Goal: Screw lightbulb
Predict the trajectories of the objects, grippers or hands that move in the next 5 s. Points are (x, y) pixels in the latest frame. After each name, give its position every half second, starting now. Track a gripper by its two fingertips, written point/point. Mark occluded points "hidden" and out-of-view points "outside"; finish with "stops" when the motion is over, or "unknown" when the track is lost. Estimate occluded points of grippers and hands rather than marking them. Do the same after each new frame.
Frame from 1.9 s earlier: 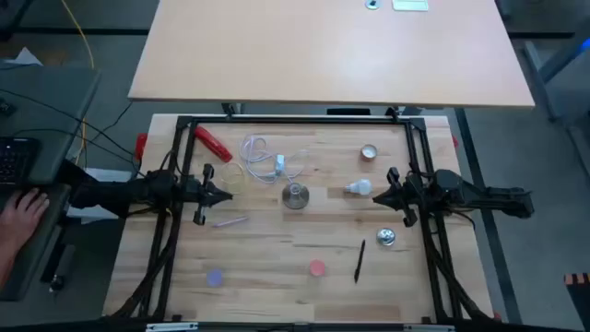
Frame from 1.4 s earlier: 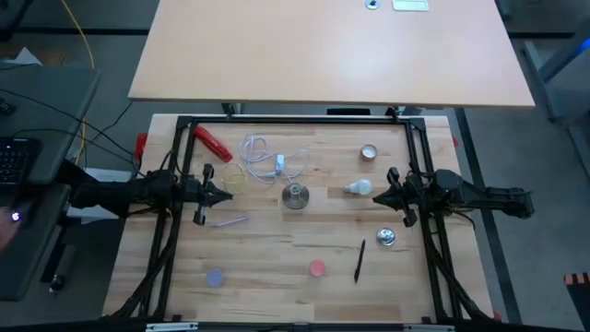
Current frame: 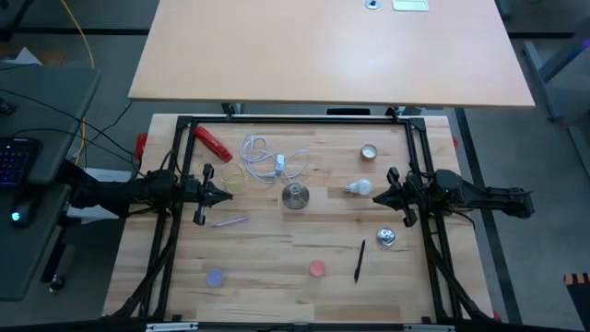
robot's left gripper: (233, 197)/(233, 197) (233, 197)/(233, 197) (233, 197)/(233, 197) (233, 197)/(233, 197) (233, 197)/(233, 197) (233, 197)/(233, 197) (233, 197)/(233, 197) (200, 156)/(200, 156) (241, 149)/(244, 157) (245, 140)/(253, 152) (241, 149)/(249, 162)
robot's right gripper: (373, 200)/(373, 200) (373, 200)/(373, 200) (373, 200)/(373, 200) (373, 200)/(373, 200) (373, 199)/(373, 199) (374, 199)/(374, 199) (374, 150)/(374, 150) (361, 125)/(361, 125) (367, 191)/(371, 182) (365, 194)/(365, 178) (361, 196)/(361, 180)

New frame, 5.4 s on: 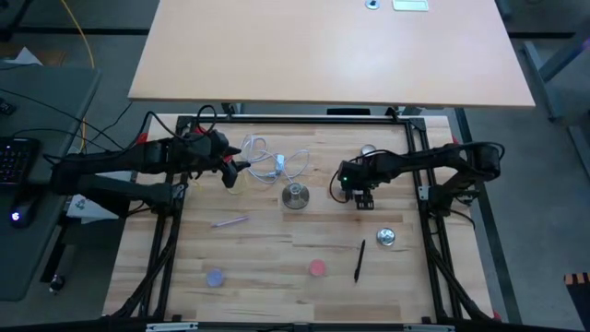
white light bulb: (360, 187) (338, 167) (318, 150) (312, 155) (311, 161) (310, 166) (310, 166) (310, 165) (311, 162) (312, 159) (313, 156)
robot's left gripper: (241, 151)/(249, 162) (251, 143)/(256, 160) (294, 141)/(292, 158) (298, 147)/(295, 163) (302, 158)/(297, 173) (304, 162)/(300, 176) (305, 161)/(302, 173) (305, 164)/(303, 172) (305, 164)/(303, 170) (305, 162)/(303, 167) (305, 158)/(304, 163)
robot's right gripper: (358, 196)/(357, 181) (352, 176)/(352, 162) (320, 162)/(321, 147) (315, 166)/(314, 150) (315, 175)/(312, 160) (314, 175)/(310, 159) (313, 174)/(310, 158) (313, 174)/(310, 158) (313, 176)/(310, 160) (315, 171)/(313, 153) (319, 165)/(318, 146)

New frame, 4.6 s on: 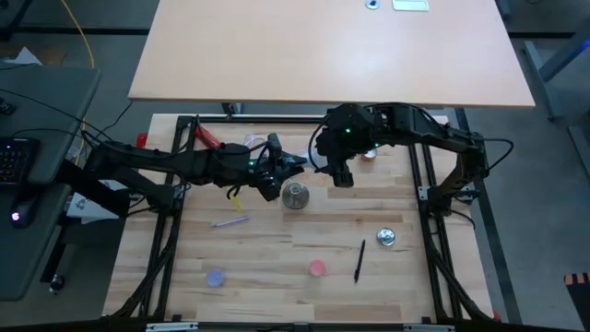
white light bulb: (313, 159) (313, 155) (313, 152) (311, 152) (291, 127) (277, 133) (283, 130) (287, 127) (287, 125) (289, 128) (300, 144)
robot's left gripper: (305, 160)/(304, 165) (305, 157)/(304, 163) (305, 154)/(304, 159) (303, 155)/(302, 161) (282, 126)/(285, 133) (263, 129)/(264, 133) (276, 129)/(275, 129) (277, 124)/(275, 124) (277, 124)/(275, 124) (277, 124)/(274, 124) (273, 120)/(271, 122)
robot's right gripper: (316, 169)/(314, 151) (320, 163)/(318, 143) (317, 162)/(316, 142) (324, 170)/(322, 144) (327, 165)/(324, 138) (311, 156)/(306, 126) (295, 150)/(291, 118) (292, 143)/(291, 114) (289, 138)/(289, 114) (289, 136)/(289, 114) (296, 137)/(295, 119)

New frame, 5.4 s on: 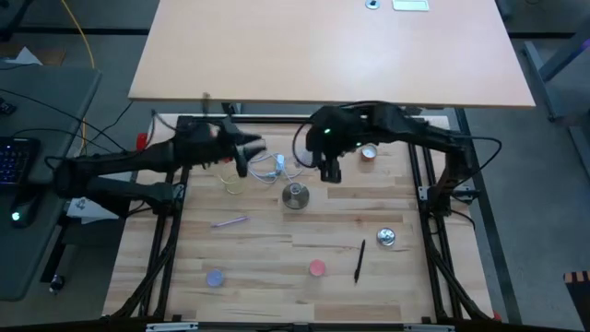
white light bulb: (309, 158) hidden (297, 169) (306, 169) (310, 168) (312, 168) hidden hidden hidden hidden hidden
round metal lamp socket base: (295, 196) (295, 196) (295, 196) (295, 196) (303, 194) (315, 193) (317, 192) (318, 192) (319, 194) (317, 196) (315, 198)
robot's left gripper: (262, 139)/(266, 148) (271, 176)/(272, 186) (277, 186)/(279, 196) (277, 193)/(277, 193) (290, 197)/(290, 197) (307, 197)/(307, 197) (284, 189)/(284, 189) (282, 187)/(282, 187) (289, 188)/(289, 188) (303, 192)/(303, 192) (304, 192)/(304, 192)
robot's right gripper: (312, 165)/(312, 151) (311, 183)/(315, 171) (310, 186)/(314, 174) (317, 175)/(321, 163) (323, 178)/(327, 165) (331, 182)/(334, 170) (325, 182)/(328, 170) (323, 182)/(326, 170) (325, 186)/(327, 174) (321, 189)/(323, 177) (320, 191)/(321, 179)

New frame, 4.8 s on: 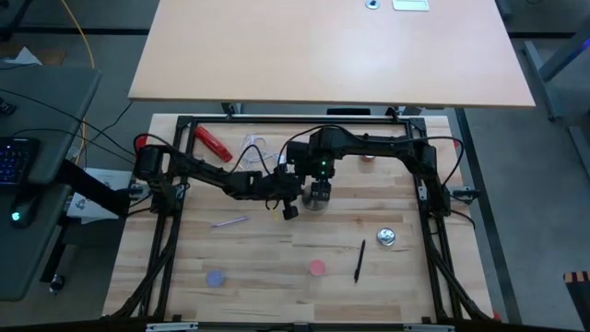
white light bulb: hidden hidden hidden (298, 164) (287, 156) (271, 139) (261, 126) (260, 125) (268, 130) (286, 143) (304, 155)
robot's left gripper: (304, 192)/(304, 192) (304, 193)/(304, 193) (303, 191)/(303, 191) (285, 177)/(285, 177) (269, 155)/(269, 155) (250, 129)/(250, 129) (240, 125)/(240, 125) (246, 125)/(246, 125) (250, 130)/(250, 130) (253, 133)/(253, 133) (235, 119)/(235, 119)
robot's right gripper: (320, 191)/(322, 178) (320, 195)/(320, 182) (318, 195)/(318, 183) (316, 189)/(315, 177) (296, 162)/(296, 148) (267, 146)/(267, 132) (265, 131)/(265, 118) (265, 133)/(265, 120) (265, 133)/(265, 120) (265, 132)/(265, 119) (305, 163)/(305, 149)

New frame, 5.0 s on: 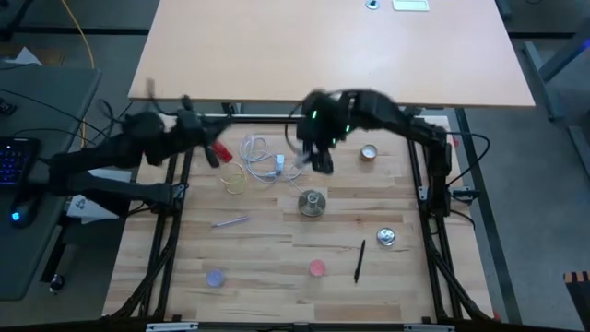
white light bulb: (304, 155) hidden (310, 191) (309, 192) stops
robot's left gripper: (235, 119)/(235, 119) (262, 165)/(262, 165) (287, 186)/(287, 186) (296, 200)/(296, 200) (297, 203)/(297, 203) (297, 202)/(297, 202) (298, 208)/(298, 208) (303, 209)/(303, 209) stops
robot's right gripper: (305, 163)/(305, 149) (313, 195)/(311, 181) (313, 195)/(311, 181) (315, 200)/(314, 186) (311, 203)/(310, 190) (313, 206)/(313, 193) (313, 207)/(314, 193) (312, 207)/(313, 193) stops

